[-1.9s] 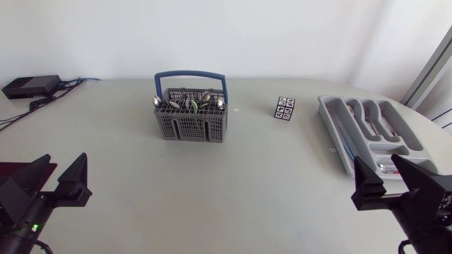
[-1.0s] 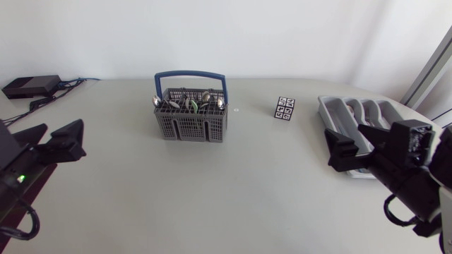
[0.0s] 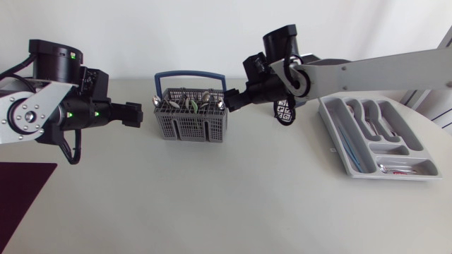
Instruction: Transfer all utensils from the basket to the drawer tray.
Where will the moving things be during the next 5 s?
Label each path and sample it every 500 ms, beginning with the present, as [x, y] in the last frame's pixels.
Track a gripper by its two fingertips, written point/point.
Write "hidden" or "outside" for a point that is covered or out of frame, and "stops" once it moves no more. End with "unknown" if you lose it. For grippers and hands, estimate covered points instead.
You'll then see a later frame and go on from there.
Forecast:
gray cutlery basket with blue handle: [191, 113] [189, 112] [197, 124] [221, 152] [221, 152] [221, 152] [218, 153] [217, 151] stops
metal teaspoon: [162, 113] [160, 113] [166, 129] [189, 169] [189, 169] [189, 169] [184, 165] [181, 159] [181, 159] [174, 154] [179, 154]
green plastic spoon: [196, 116] [195, 116] [206, 128] [238, 157] [238, 157] [238, 157] [233, 158] [228, 158] [228, 158] [220, 160] [224, 160]
metal teaspoon: [204, 107] [202, 107] [210, 118] [234, 142] [234, 142] [234, 142] [232, 143] [231, 143] [231, 143] [227, 145] [232, 145]
metal teaspoon: [203, 115] [201, 115] [212, 125] [243, 151] [243, 151] [243, 151] [239, 152] [237, 154] [237, 154] [228, 157] [232, 157]
robot's left gripper: [112, 107]/[144, 112] [113, 104]/[145, 109] [114, 106]/[145, 112] [118, 113]/[149, 123] [136, 133]/[163, 150] [156, 155]/[164, 161] [169, 147]/[174, 150] [167, 132]/[172, 133] [165, 134]/[170, 136] [172, 129]/[177, 131] [148, 125]/[158, 127]
robot's right gripper: [224, 102]/[246, 94] [217, 90]/[226, 86] [223, 92]/[227, 90] [252, 117]/[259, 114] [279, 121]/[301, 112] [282, 143]/[285, 142] [263, 143]/[265, 141] [260, 153]/[262, 151] [268, 153]/[270, 152] [256, 161]/[258, 159] [267, 154]/[277, 148]

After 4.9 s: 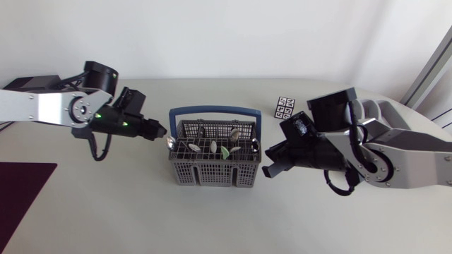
metal teaspoon: [179, 154] [179, 154] [179, 155] [174, 146] [168, 137] [175, 132] [201, 135] [220, 141] [230, 150] [239, 159] [271, 162]
robot's left gripper: [160, 129]/[168, 131] [147, 127]/[157, 129] [167, 138]/[174, 139] [175, 143]/[177, 143] [169, 131]/[169, 131] [141, 96]/[141, 96] [159, 90]/[159, 90] [231, 148]/[232, 149] [240, 160]/[241, 160] [240, 156]/[241, 156] [218, 106]/[235, 119]
robot's right gripper: [266, 154]/[271, 151] [273, 156]/[290, 147] [273, 160]/[291, 149] [266, 164]/[284, 152] [259, 166]/[277, 152] [258, 166]/[276, 152] [261, 160]/[285, 139] [249, 179]/[270, 143] [234, 180]/[244, 157] [233, 171]/[234, 168] [247, 182]/[247, 182]

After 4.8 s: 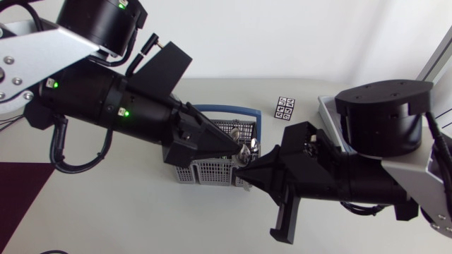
metal teaspoon: [245, 165] [309, 156] [373, 148] [404, 146] [404, 158] [399, 166] [398, 169] hidden hidden hidden hidden
robot's left gripper: [233, 143]/[242, 153] [184, 80]/[207, 93] [191, 107]/[211, 129] [192, 114]/[211, 136] [191, 118]/[209, 141] [205, 131]/[220, 159] [212, 120]/[214, 153] [228, 134]/[222, 161] [230, 145]/[224, 159] [224, 145]/[222, 149] [222, 138]/[221, 139]
robot's right gripper: [234, 175]/[235, 175] [298, 161]/[298, 161] [360, 152]/[360, 152] [396, 146]/[396, 146] [407, 160]/[407, 160] [405, 174]/[409, 161] [388, 171]/[396, 149] [350, 175]/[357, 149] [341, 185]/[347, 158] [339, 185]/[345, 159] [329, 190]/[334, 162]

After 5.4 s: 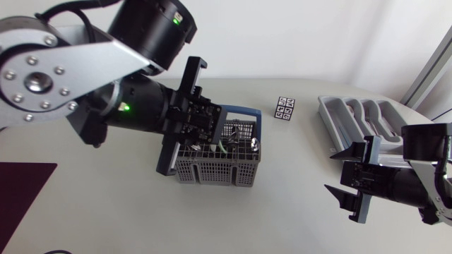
green plastic spoon: [220, 142] [244, 136] [269, 129] [285, 129] [288, 137] [292, 145] [317, 152] [371, 152] [394, 161] [397, 167] hidden
robot's left gripper: [214, 126]/[214, 127] [231, 101]/[231, 103] [276, 120]/[277, 120] [268, 111]/[268, 112] [267, 114]/[268, 114] [257, 79]/[273, 83] [227, 79]/[240, 93] [224, 119]/[229, 139] [226, 130]/[227, 151] [228, 138]/[227, 160] [234, 139]/[233, 157]
robot's right gripper: [325, 188]/[331, 159] [310, 186]/[323, 156] [282, 158]/[301, 132] [276, 134]/[287, 123] [273, 128]/[275, 125] [268, 139]/[270, 138] [312, 153]/[313, 151] [367, 154]/[367, 153] [393, 165]/[393, 164] [398, 169]/[399, 158] [379, 163]/[384, 145]

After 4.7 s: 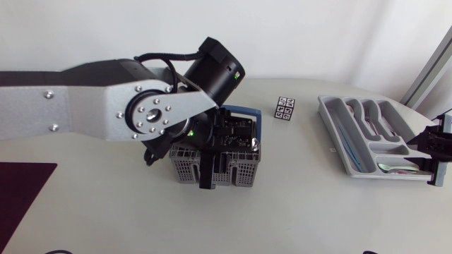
metal teaspoon: hidden hidden hidden hidden [232, 140] [233, 130] [236, 111] [241, 113] [242, 115] [252, 127] [311, 143]
robot's left gripper: [231, 136]/[230, 158] [235, 135]/[234, 152] [232, 138]/[232, 148] [234, 139]/[234, 142] [233, 129]/[233, 131] [233, 117]/[234, 118] [233, 92]/[235, 94] [232, 96]/[234, 97] [236, 96]/[238, 97] [226, 59]/[246, 65] [195, 79]/[215, 88]
robot's right gripper: [402, 161]/[405, 146] [361, 166]/[367, 146] [309, 174]/[318, 152] [286, 186]/[295, 163] [261, 183]/[271, 158] [251, 174]/[263, 148] [246, 144]/[265, 120] [241, 122]/[251, 111] [238, 117]/[241, 114] [246, 133]/[246, 133] [316, 154]/[316, 154]

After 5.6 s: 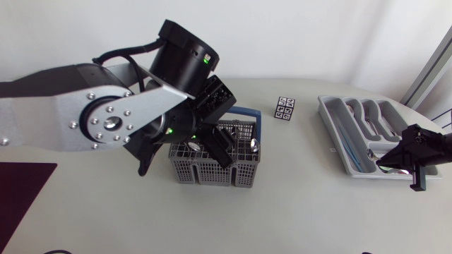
metal teaspoon: [381, 161] [396, 162] [397, 168] stops
metal teaspoon: hidden hidden hidden hidden hidden hidden hidden hidden [236, 103] [241, 102] [247, 102]
robot's left gripper: [215, 116]/[231, 136] [217, 112]/[232, 132] [223, 121]/[236, 140] [228, 125]/[239, 141] [233, 132]/[237, 139] [233, 134]/[234, 135] [230, 126]/[230, 126] [227, 108]/[227, 108] [221, 85]/[222, 86] [245, 74]/[246, 75] [243, 78]/[244, 78]
robot's right gripper: [375, 166]/[375, 165] [396, 165]/[396, 165] [401, 173]/[401, 164] [399, 177]/[401, 153] [393, 180]/[397, 154] [385, 184]/[389, 156] [368, 187]/[371, 158] [338, 178]/[343, 147] [291, 155]/[304, 126] [245, 121]/[264, 100] [242, 111]/[247, 106]

